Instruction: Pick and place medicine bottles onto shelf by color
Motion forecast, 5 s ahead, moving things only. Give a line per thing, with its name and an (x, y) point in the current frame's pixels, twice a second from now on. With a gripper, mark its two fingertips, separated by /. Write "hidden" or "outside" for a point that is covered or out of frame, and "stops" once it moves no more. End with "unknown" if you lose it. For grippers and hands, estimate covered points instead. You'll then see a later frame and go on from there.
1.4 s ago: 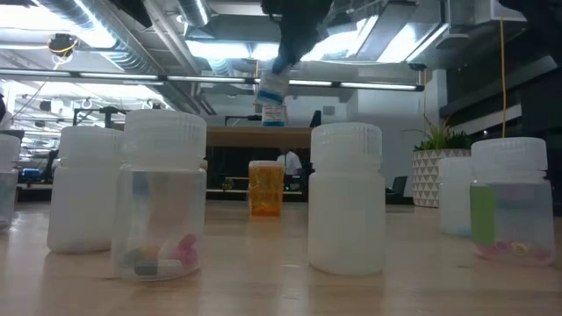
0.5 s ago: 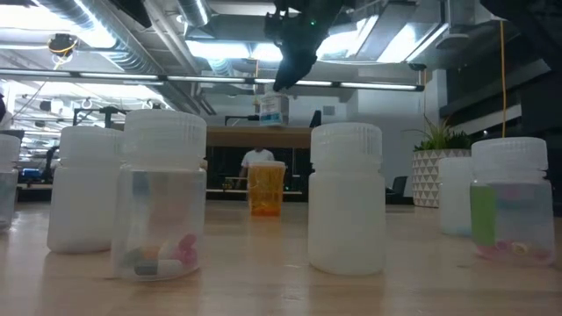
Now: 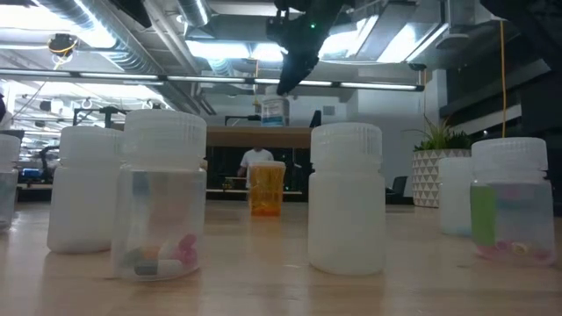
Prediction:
robot's left gripper: (150, 27)/(147, 23) (150, 27)/(147, 23) (150, 27)/(148, 23) (150, 27)/(148, 23) (150, 27)/(148, 23) (150, 27)/(148, 23) (150, 27)/(148, 23) (150, 26)/(148, 23) (150, 27)/(148, 23) (154, 24)/(153, 19) (199, 11)/(196, 4)
robot's right gripper: (280, 93)/(284, 94) (281, 73)/(286, 76) (279, 89)/(282, 96) (283, 98)/(287, 100) (296, 104)/(300, 102) (285, 101)/(290, 101) (283, 99)/(288, 101) (327, 66)/(326, 83) (445, 33)/(427, 54) outside/(424, 43) (450, 35)/(433, 77)

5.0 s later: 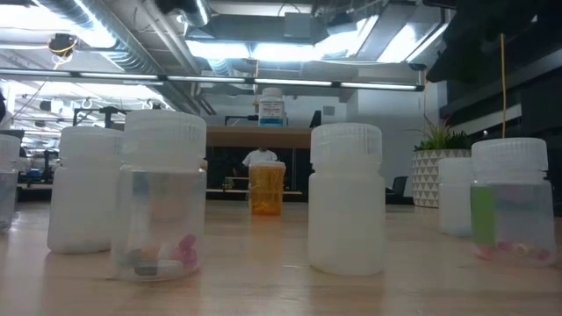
robot's left gripper: (199, 11)/(196, 4) (231, 92)/(224, 82) (266, 109)/(265, 102) (266, 142)/(266, 143) (275, 147)/(275, 149) (276, 147)/(278, 148) (275, 148)/(278, 148) (273, 158)/(275, 160) (269, 159)/(271, 161) (273, 167)/(275, 169) (271, 175)/(273, 179)
robot's right gripper: (450, 35)/(433, 77) (452, 38)/(433, 78) (451, 43)/(432, 80) (452, 46)/(433, 83) (455, 50)/(436, 86) stops

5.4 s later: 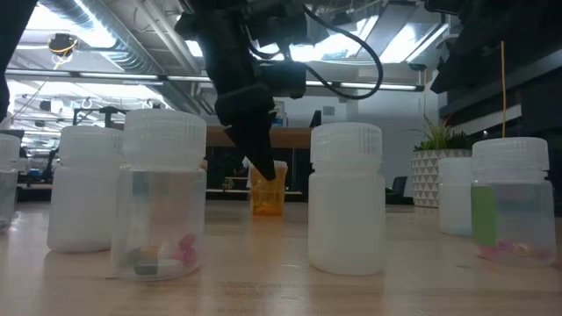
orange pill bottle: (268, 188) (260, 167) (247, 99) (236, 89) (232, 101) (228, 108) (224, 113) (223, 116) (223, 118) stops
robot's left gripper: (272, 174)/(274, 178) (268, 171)/(269, 174) (250, 83)/(249, 77) (238, 81)/(240, 79) (233, 96)/(238, 95) (226, 107)/(232, 105) (224, 109)/(231, 108) (227, 110)/(234, 109) (224, 110)/(232, 110) (226, 108)/(236, 109) (216, 88)/(222, 91)

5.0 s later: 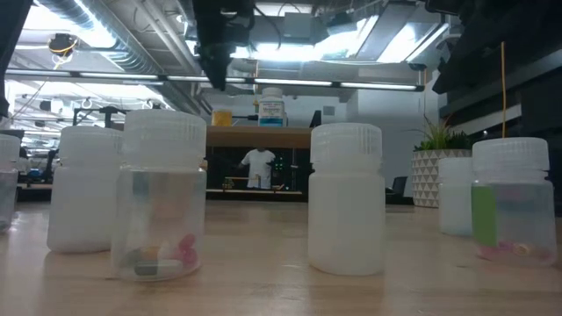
orange pill bottle: (222, 120) (222, 120) (222, 120) (222, 120) (228, 120) (232, 120) stops
robot's left gripper: (216, 88)/(222, 91) (184, 88)/(188, 92) (175, 92)/(180, 96) (194, 111)/(201, 114) (211, 116)/(218, 118) (201, 114)/(207, 117) (212, 115)/(219, 118) (207, 113)/(213, 115) (211, 97)/(215, 98) (245, 98)/(250, 99) (253, 103)/(258, 106)

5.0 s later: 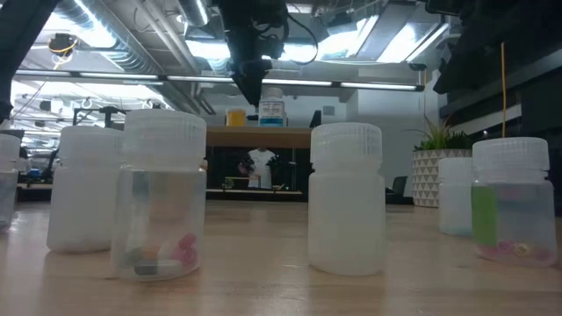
robot's left gripper: (253, 103)/(258, 106) (256, 101)/(262, 104) (230, 80)/(234, 84) (204, 61)/(203, 51) (180, 22)/(165, 7) (191, 58)/(173, 46) (204, 105)/(182, 100) (208, 135)/(188, 136) (219, 131)/(201, 132) (223, 129)/(206, 131) (222, 129)/(201, 132)

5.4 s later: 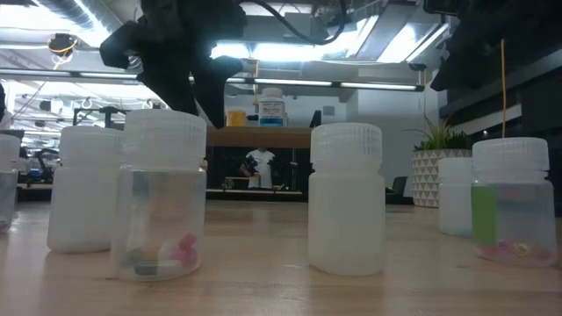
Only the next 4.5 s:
robot's left gripper: (221, 128)/(199, 129) (217, 128)/(201, 135) (216, 128)/(195, 137) (223, 126)/(204, 134) (219, 128)/(205, 133) (206, 145)/(190, 147) (205, 154)/(190, 161) (200, 164)/(186, 170) (204, 174)/(188, 181) (199, 175)/(186, 181)

